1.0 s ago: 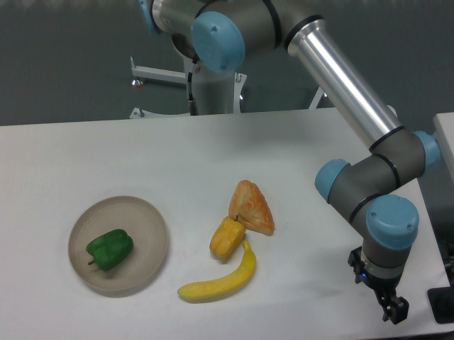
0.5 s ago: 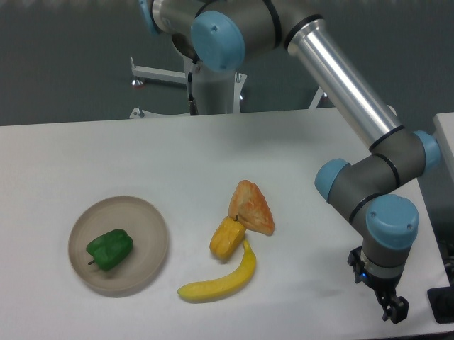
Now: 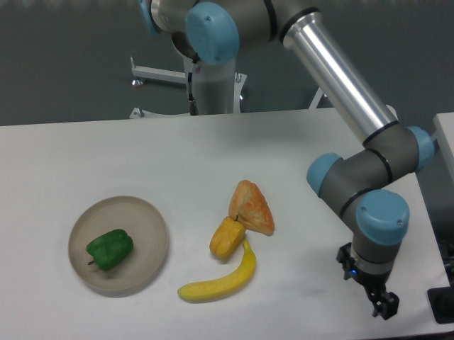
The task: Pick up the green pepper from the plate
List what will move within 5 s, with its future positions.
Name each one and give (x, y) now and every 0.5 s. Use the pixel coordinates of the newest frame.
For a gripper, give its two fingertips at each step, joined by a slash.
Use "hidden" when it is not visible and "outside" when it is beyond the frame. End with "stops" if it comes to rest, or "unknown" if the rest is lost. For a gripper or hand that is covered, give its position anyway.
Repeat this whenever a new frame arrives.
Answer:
gripper: (383, 316)/(354, 280) (317, 284)/(284, 255) (229, 260)/(197, 233) (162, 258)/(137, 229) (141, 252)/(116, 224) (133, 253)/(109, 225) (131, 254)/(106, 227) (128, 256)/(103, 230) (126, 257)/(101, 231) (119, 253)/(106, 239) (128, 251)/(115, 238)

